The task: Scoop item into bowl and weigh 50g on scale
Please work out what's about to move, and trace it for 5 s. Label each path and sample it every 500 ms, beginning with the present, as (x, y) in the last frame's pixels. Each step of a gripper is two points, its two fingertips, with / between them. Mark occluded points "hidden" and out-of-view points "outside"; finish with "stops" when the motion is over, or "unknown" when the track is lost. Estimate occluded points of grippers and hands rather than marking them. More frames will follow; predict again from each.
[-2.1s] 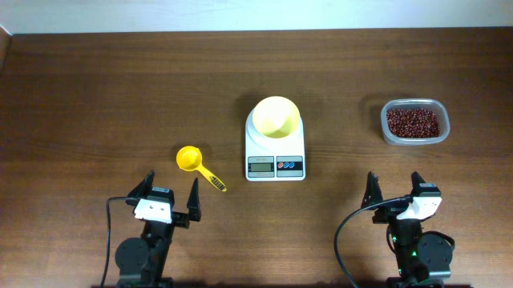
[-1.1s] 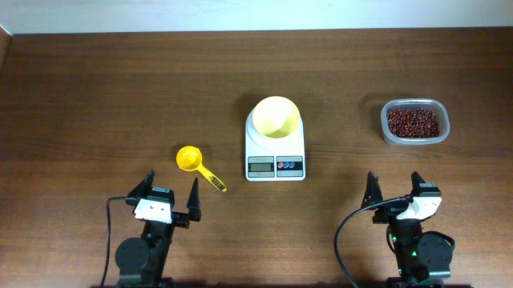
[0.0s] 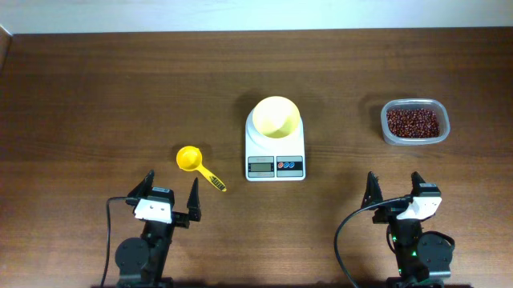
robot's left gripper: (153, 172)/(196, 179) (135, 164)/(183, 168) (108, 159)/(160, 155) (104, 111)/(155, 110) (161, 119)/(199, 123) (155, 151)/(191, 133) (155, 171)/(179, 142) (167, 180)/(184, 160) (179, 177)/(192, 163) (181, 176)/(189, 167) (180, 170)/(184, 166)

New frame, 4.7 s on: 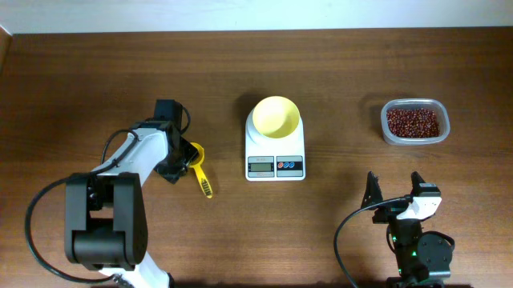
yellow measuring scoop: (197, 166) (198, 166) (199, 165) (201, 164) (205, 163) (204, 158) (201, 145) (193, 122) (184, 92) stops
robot's left gripper: (177, 177)/(189, 163) (186, 173)/(191, 165) (182, 173)/(194, 157) (178, 163)/(187, 154) (181, 168)/(187, 163) (183, 168)/(187, 165) (185, 166)/(185, 166) (169, 126)/(169, 126) (157, 74)/(157, 73) (163, 101)/(163, 101) (170, 108)/(170, 107)
robot's right gripper: (371, 173)/(412, 173) (371, 173)/(412, 173) (371, 173)/(412, 173) (371, 173)/(412, 173) (371, 173)/(412, 173) (371, 173)/(412, 173) (371, 173)/(412, 173) (371, 173)/(412, 173) (372, 172)/(413, 173) (380, 164)/(412, 162) (376, 139)/(408, 137)

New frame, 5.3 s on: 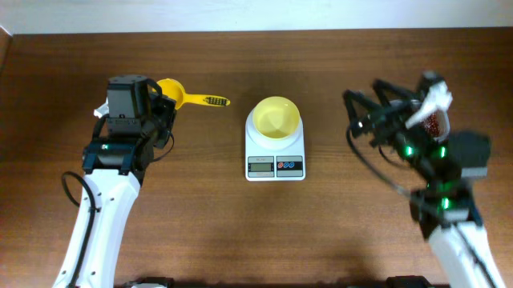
yellow measuring scoop: (186, 95) (196, 103) (218, 102) (245, 111) (255, 113) (256, 112) (257, 113) (259, 112) (269, 104) (301, 89) (346, 73)
robot's left gripper: (168, 106)/(168, 106) (178, 113)/(178, 113) (203, 110)/(203, 110) (230, 115)/(230, 115) (238, 111)/(238, 111) (239, 114)/(239, 114) (240, 117)/(240, 117) (240, 119)/(240, 118) (239, 115)/(245, 102) (224, 97)/(236, 86) (210, 107)/(235, 83)
robot's right gripper: (346, 92)/(372, 82) (319, 93)/(327, 84) (274, 114)/(285, 105) (260, 120)/(268, 115) (261, 122)/(266, 119) (262, 122)/(265, 120) (264, 120)/(265, 120) (265, 120)/(265, 120) (272, 112)/(272, 112) (314, 90)/(314, 90) (343, 79)/(343, 79)

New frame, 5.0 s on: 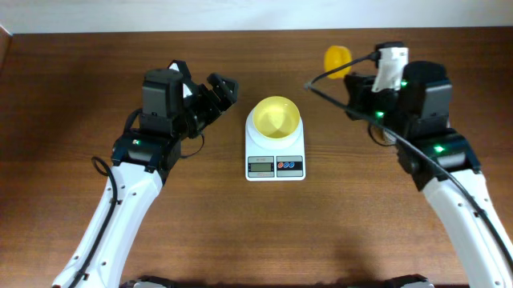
yellow measuring scoop: (349, 72) (379, 63) (381, 65) (381, 64) (382, 62) (382, 62) (381, 63) (381, 64) (383, 52) (373, 28) (371, 45)
robot's left gripper: (209, 107)/(235, 83) (213, 102)/(218, 97) (253, 114)/(253, 114) (279, 162)/(279, 162) (279, 165)/(279, 165) (282, 163)/(282, 163) (282, 163)/(282, 163) (281, 164)/(281, 164) (242, 101)/(242, 101) (142, 67)/(142, 67) (192, 93)/(192, 93)
robot's right gripper: (348, 79)/(348, 79) (378, 70)/(378, 70) (378, 72)/(378, 72) (378, 71)/(378, 71) (378, 70)/(379, 70) (378, 70)/(378, 70) (378, 70)/(378, 70) (378, 71)/(378, 71) (381, 57)/(381, 57) (368, 24)/(368, 24) (365, 25)/(365, 25)

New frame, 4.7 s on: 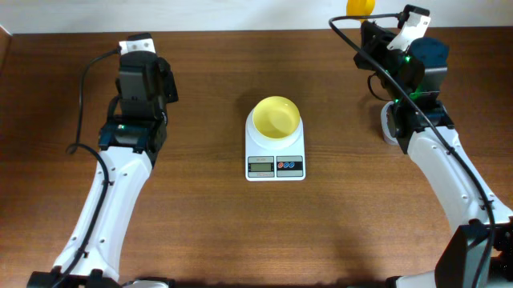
yellow measuring scoop: (369, 22) (372, 61) (374, 99) (372, 122) (372, 117) (372, 117) (372, 116) (372, 117) (362, 92) (351, 96) (338, 110)
robot's left gripper: (148, 70)/(148, 70) (241, 112)/(241, 112) (273, 148)/(273, 148) (282, 167)/(282, 167) (283, 161)/(283, 161) (281, 165)/(281, 165) (279, 167)/(279, 167) (210, 110)/(225, 113) (151, 77)/(200, 84) (196, 112)/(233, 141) (197, 116)/(233, 145)
robot's right gripper: (365, 25)/(366, 25) (353, 38)/(353, 38) (370, 122)/(370, 122) (370, 124)/(370, 124) (370, 120)/(370, 120) (370, 120)/(370, 120) (370, 120)/(370, 120) (370, 120)/(370, 120) (363, 86)/(363, 86) (348, 102)/(348, 102) (339, 117)/(339, 117)

